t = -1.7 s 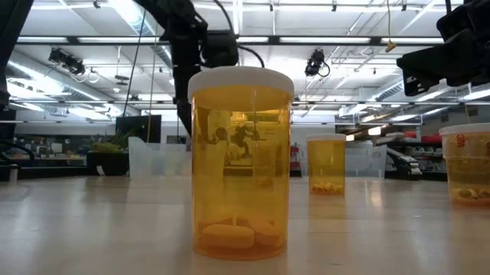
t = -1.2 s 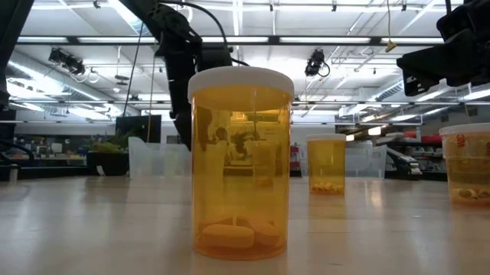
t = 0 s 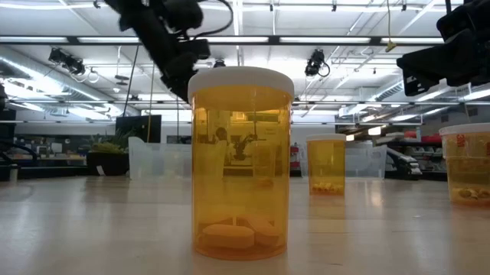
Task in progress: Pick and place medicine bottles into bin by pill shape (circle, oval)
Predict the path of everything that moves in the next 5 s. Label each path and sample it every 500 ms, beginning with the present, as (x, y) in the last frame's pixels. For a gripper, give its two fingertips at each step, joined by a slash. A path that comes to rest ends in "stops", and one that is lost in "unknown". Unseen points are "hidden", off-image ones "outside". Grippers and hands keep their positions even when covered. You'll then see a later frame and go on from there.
robot's left gripper: (201, 108)/(203, 108) (196, 88)/(196, 87) (179, 84)/(178, 83) (157, 82)/(155, 79) (140, 79)/(136, 76) (131, 75)/(125, 72) (127, 66)/(122, 63) (126, 66)/(121, 63) (127, 60)/(121, 57) stops
robot's right gripper: (402, 61)/(397, 64) (402, 61)/(397, 65) (402, 63)/(396, 66) (402, 63)/(396, 66) (400, 52)/(395, 56) (400, 19)/(394, 26) (372, 48)/(368, 53) (337, 87)/(335, 92) (300, 103)/(301, 110) (277, 110)/(283, 116) (259, 126)/(267, 129)

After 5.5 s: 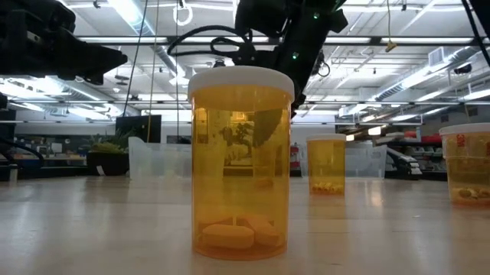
amber pill bottle with white cap: (264, 164) (265, 164) (267, 156) (271, 132) (276, 111) (290, 110) (311, 117) (332, 135) (352, 152) (358, 162) (358, 162)
robot's right gripper: (258, 144)/(265, 143) (265, 147)/(270, 145) (265, 146)/(270, 146) (267, 109)/(273, 112) (273, 85)/(282, 89) (286, 97)/(297, 98) (303, 105)/(316, 104) (322, 129)/(336, 127) (346, 151)/(360, 147) (349, 154)/(364, 150) (338, 145)/(355, 141)

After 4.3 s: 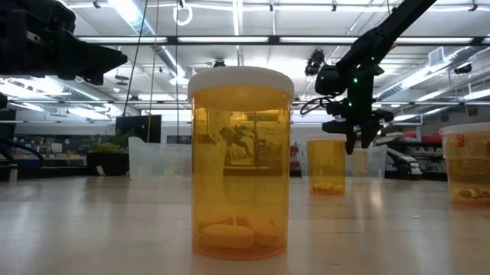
robot's right gripper: (349, 154)/(363, 150) (347, 153)/(364, 148) (317, 132)/(332, 130) (294, 117)/(306, 118) (294, 91)/(298, 99) (311, 95)/(306, 103) (307, 121)/(303, 121) (313, 134)/(310, 134) (307, 122)/(304, 124) (324, 139)/(317, 139) (326, 151)/(321, 149)

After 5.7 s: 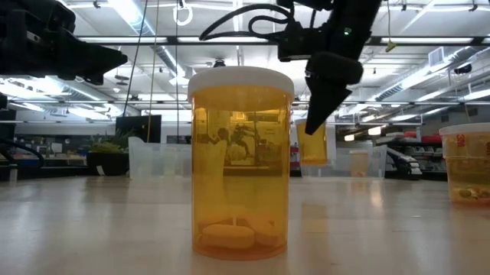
amber bottle of small round pills: (312, 141) (308, 129) (318, 128) (329, 130) (328, 140) (325, 156) (323, 162) stops
robot's right gripper: (310, 132)/(311, 128) (306, 123)/(308, 118) (315, 126)/(319, 118) (328, 128)/(334, 119) (314, 135)/(325, 131) (318, 155)/(330, 152) (315, 157)/(328, 154) (310, 152)/(324, 149) (294, 128)/(306, 127) (268, 101)/(275, 110) (294, 52)/(290, 75)

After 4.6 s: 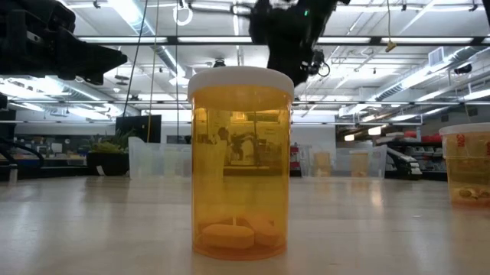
amber pill bottle with 3M tape: (469, 164) (469, 164) (470, 164) (470, 164) (465, 162) (435, 149) (405, 137) (379, 136) (357, 130) (347, 133) (343, 144)
robot's right gripper: (267, 91)/(272, 103) (312, 51)/(304, 74) (379, 91)/(367, 101) (433, 137)/(416, 138) (483, 165)/(457, 162) (481, 167)/(461, 163) (413, 141)/(407, 133) (377, 141)/(375, 131) (368, 141)/(369, 132) (325, 122)/(332, 117) (336, 146)/(345, 141)

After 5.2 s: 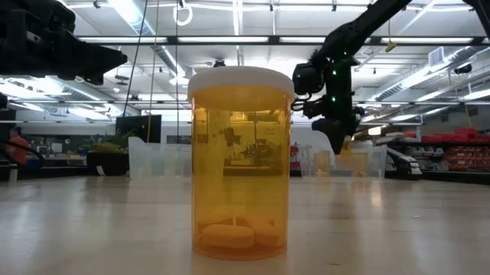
amber pill bottle with 3M tape: (342, 148) (344, 156) (346, 163) stops
robot's right gripper: (337, 154)/(345, 148) (341, 163)/(350, 159) (339, 162)/(349, 156) (317, 138)/(329, 134) (271, 104)/(280, 107) (248, 38)/(252, 59) outside outside/(219, 10) (206, 0)/(198, 56) outside/(201, 68) (243, 71)/(218, 107)

